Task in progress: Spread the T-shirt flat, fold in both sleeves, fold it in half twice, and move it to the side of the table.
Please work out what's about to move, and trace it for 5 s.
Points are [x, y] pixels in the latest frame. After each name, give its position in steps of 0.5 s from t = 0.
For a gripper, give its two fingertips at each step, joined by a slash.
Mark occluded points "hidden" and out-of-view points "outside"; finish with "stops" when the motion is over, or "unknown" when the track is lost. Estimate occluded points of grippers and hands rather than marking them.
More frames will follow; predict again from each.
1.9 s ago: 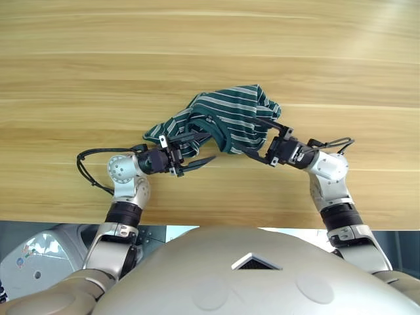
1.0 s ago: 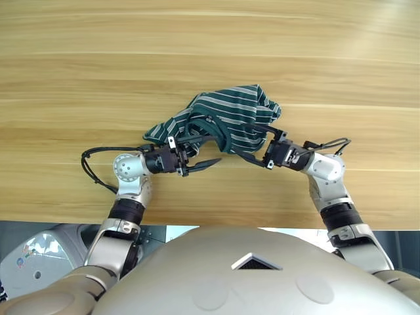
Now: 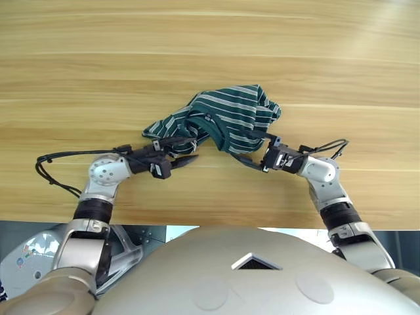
green striped T-shirt: [219, 119] [219, 119] [219, 119] [220, 116] [220, 113] [220, 110] [223, 132] [226, 153] [228, 104] [230, 36] [221, 84]
left gripper: [196, 138]/[199, 155] [190, 154]/[194, 169] [176, 136]/[182, 150] [179, 133]/[183, 143] [182, 131]/[185, 137] [186, 129]/[186, 131] [178, 124]/[178, 126] [170, 120]/[170, 122] [157, 83]/[158, 85] [143, 38]/[144, 40] [151, 117]/[151, 120]
right gripper: [242, 131]/[230, 152] [253, 128]/[240, 151] [251, 136]/[238, 154] [254, 133]/[245, 146] [257, 130]/[252, 138] [261, 127]/[259, 130] [277, 122]/[276, 125] [293, 117]/[293, 120] [312, 64]/[310, 67] [330, 0]/[327, 2] [286, 137]/[286, 141]

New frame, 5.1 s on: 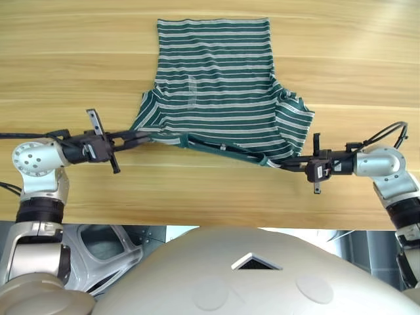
green striped T-shirt: [220, 95] [223, 112] stops
left gripper: [153, 135]/[153, 137] [159, 167]/[162, 180] [124, 125]/[134, 147] [132, 122]/[138, 134] [141, 127]/[144, 137] [139, 126]/[141, 142] [140, 135]/[141, 147] [142, 147]/[142, 153] [144, 151]/[144, 154] [147, 143]/[147, 146] [150, 135]/[150, 137]
right gripper: [280, 162]/[280, 166] [278, 174]/[278, 182] [306, 132]/[299, 151] [312, 113]/[308, 125] [319, 101]/[310, 116] [330, 91]/[308, 126] [332, 90]/[306, 133] [331, 91]/[305, 134] [329, 92]/[303, 134] [328, 94]/[302, 135] [326, 95]/[300, 136]

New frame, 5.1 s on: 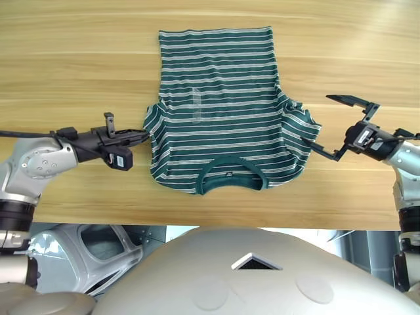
left gripper: [150, 133]/[150, 136] [161, 126]/[161, 129] [186, 135]/[186, 137] [200, 130]/[200, 132] [203, 126]/[201, 137] [202, 116]/[200, 137] [190, 85]/[193, 122] [192, 89]/[195, 124] stops
right gripper: [325, 96]/[300, 136] [320, 98]/[295, 138] [319, 98]/[295, 138] [318, 98]/[293, 138] [316, 97]/[292, 137] [325, 95]/[300, 134] [363, 91]/[335, 129] [347, 93]/[329, 131] [333, 90]/[318, 128] [322, 102]/[314, 129] [316, 119]/[314, 128]

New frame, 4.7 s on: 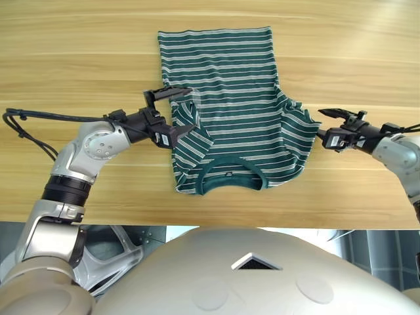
left gripper: [193, 90]/[196, 125] [194, 90]/[196, 125] [194, 90]/[197, 125] [195, 89]/[198, 125] [196, 91]/[198, 126] [197, 92]/[199, 127] [199, 93]/[201, 128] [191, 92]/[195, 132] [179, 114]/[182, 157] [190, 151]/[185, 188] [195, 158]/[189, 187]
right gripper: [318, 110]/[314, 130] [314, 125]/[314, 127] [306, 116]/[306, 119] [298, 108]/[298, 111] [276, 111]/[276, 114] [256, 115]/[256, 118] [248, 115]/[247, 123] [280, 83]/[269, 110] [323, 85]/[306, 127] [297, 147]/[296, 184] [275, 154]/[279, 187]

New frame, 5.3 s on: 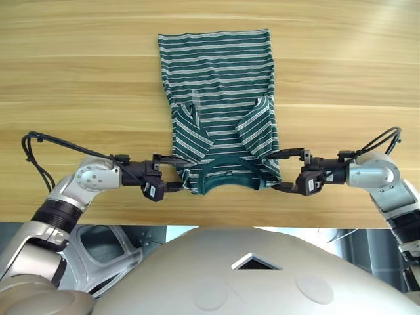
green striped T-shirt: [221, 110] [221, 110] [223, 116] [226, 133] [225, 135] [226, 109] [224, 98] [220, 93] stops
left gripper: [196, 163]/[190, 186] [187, 178]/[185, 185] [186, 187]/[185, 190] [187, 198]/[185, 201] [180, 177]/[179, 180] [168, 107]/[169, 110] [167, 65]/[168, 68] [169, 66]/[171, 69] [173, 70]/[175, 72] [119, 29]/[141, 35] [93, 0]/[121, 1]
right gripper: [264, 157]/[270, 186] [264, 165]/[268, 177] [268, 175]/[270, 178] [277, 192]/[279, 196] [284, 172]/[285, 176] [285, 90]/[284, 94] [275, 51]/[274, 55] [259, 63]/[257, 66] [253, 71]/[251, 73] [286, 47]/[264, 64] [299, 43]/[269, 73]

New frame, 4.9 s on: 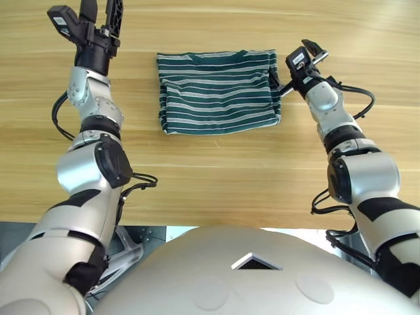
green striped T-shirt: [219, 93] [221, 102] [218, 127] [217, 127] [217, 124] [218, 118] [220, 112] stops
left gripper: [91, 0]/[118, 0] [104, 0]/[133, 5] [109, 0]/[138, 4] [112, 0]/[143, 3] [119, 1]/[148, 7] [123, 5]/[152, 13] [128, 8]/[156, 20] [139, 44]/[160, 81] [160, 142]/[154, 165] [174, 133]/[169, 154] [185, 138]/[179, 159]
right gripper: [302, 40]/[269, 68] [289, 53]/[271, 96] [269, 99]/[258, 148] [244, 85]/[238, 136] [212, 93]/[210, 131] [233, 85]/[215, 119] [253, 76]/[220, 106] [334, 33]/[294, 85] [299, 136]/[297, 174] [262, 127]/[261, 164] [248, 130]/[252, 168]

